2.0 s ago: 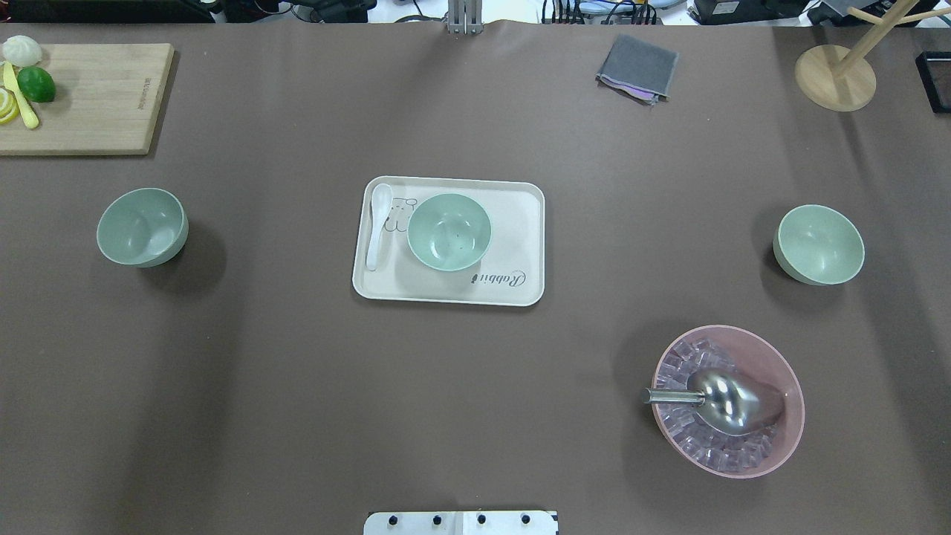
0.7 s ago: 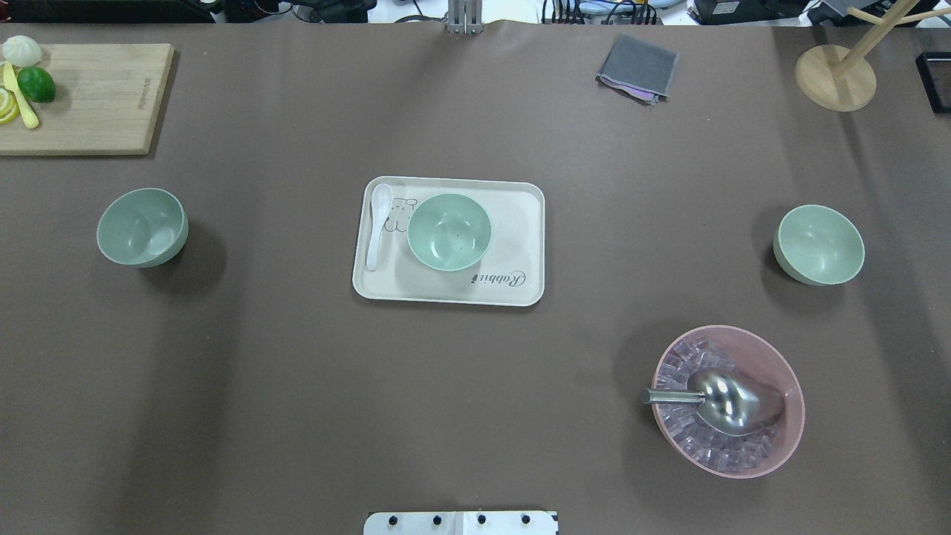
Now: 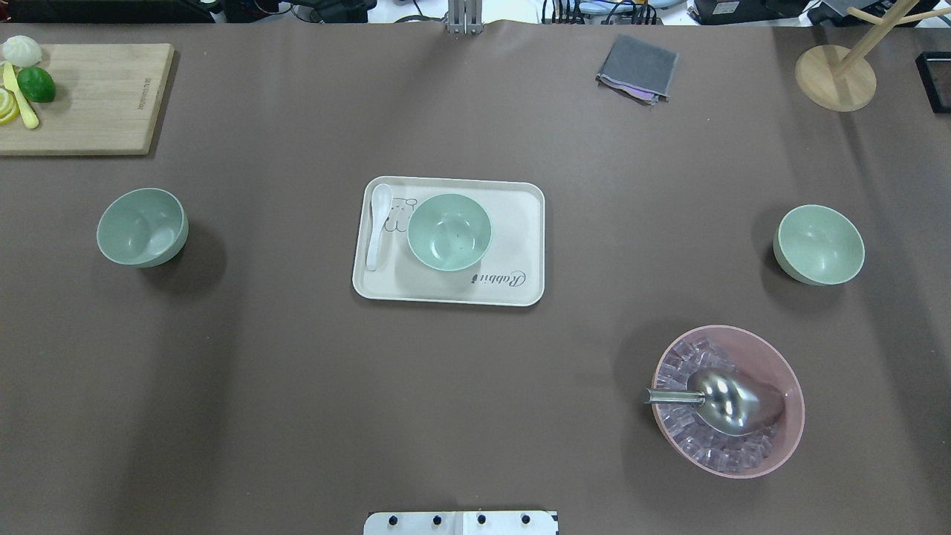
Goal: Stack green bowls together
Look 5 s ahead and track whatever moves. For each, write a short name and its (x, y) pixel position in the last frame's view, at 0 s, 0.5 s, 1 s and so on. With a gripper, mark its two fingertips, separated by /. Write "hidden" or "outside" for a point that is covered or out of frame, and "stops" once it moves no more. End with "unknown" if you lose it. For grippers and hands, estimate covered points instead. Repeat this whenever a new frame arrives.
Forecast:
green bowl: (819, 245) (819, 245) (819, 245) (819, 245) (819, 245) (819, 245) (819, 245) (820, 245) (779, 211) (720, 163) (608, 153)
robot's left gripper: outside outside outside outside outside outside outside outside outside outside/(25, 214) (38, 215)/(90, 213)
robot's right gripper: outside outside outside (932, 220)/outside (860, 215)/(908, 211) (834, 226)/(880, 226) (832, 240)/(875, 239) (843, 249)/(866, 248) (839, 237)/(841, 237) (758, 175)/(760, 176) (646, 171)/(648, 172)

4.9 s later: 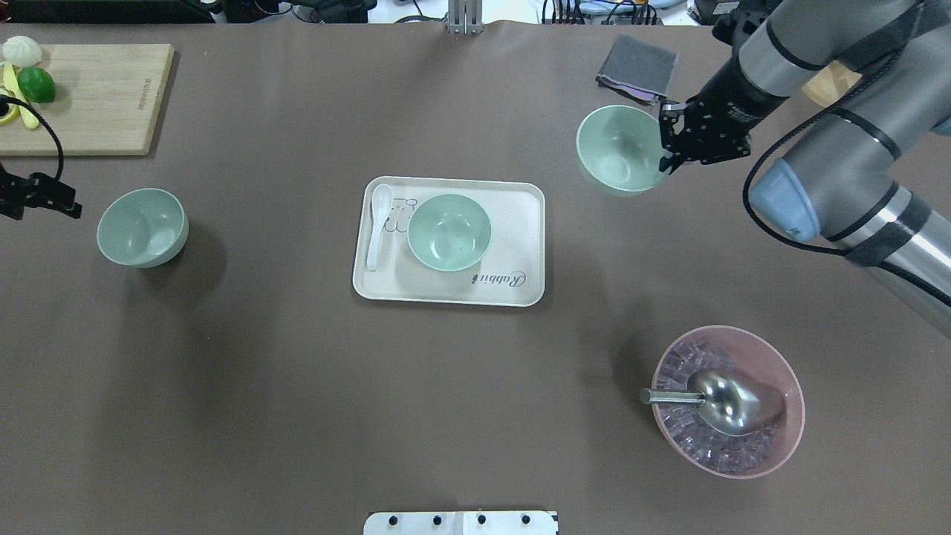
green bowl: (624, 150) (538, 167) (499, 184) (471, 201) (461, 219) (451, 237) (450, 233) stops
green bowl: (143, 227) (143, 227) (150, 226) (169, 218) (232, 188) (296, 158) (396, 169) (428, 176) (443, 196) (447, 211) (446, 217)
robot's left gripper: (25, 214)/(78, 214) (79, 221)/(125, 219) (96, 227)/(125, 225) (128, 230)/(130, 230) (187, 204)/(189, 203) (261, 175)/(264, 174) (360, 188)/(363, 187) (388, 193)/(391, 192) (402, 214)/(404, 213) (405, 225)/(408, 224) (394, 222)/(417, 212)
robot's right gripper: (664, 168)/(667, 169) (578, 187)/(580, 189) (538, 208)/(540, 209) (511, 218)/(514, 219) (497, 230)/(500, 231) (490, 243)/(494, 245) (482, 215)/(520, 233) (557, 171)/(609, 199) (643, 155)/(694, 181) (679, 156)/(729, 180) (679, 157)/(730, 181)

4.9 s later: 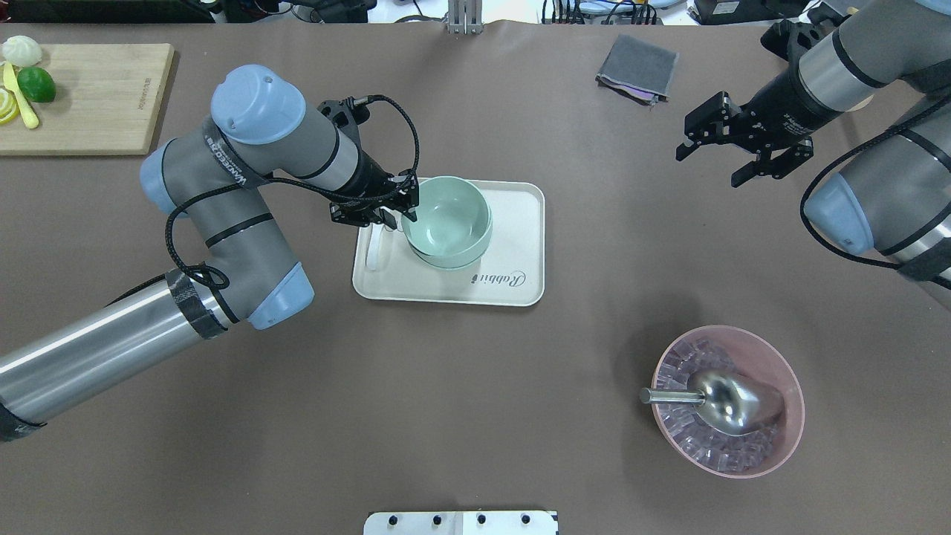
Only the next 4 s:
robot's left gripper: (399, 222)/(412, 217) (344, 196)/(393, 174) (156, 195)/(206, 188) outside/(14, 227) outside outside outside outside outside
robot's right gripper: (679, 157)/(729, 181) (701, 132)/(752, 158) (826, 107)/(883, 116) outside outside outside outside outside outside

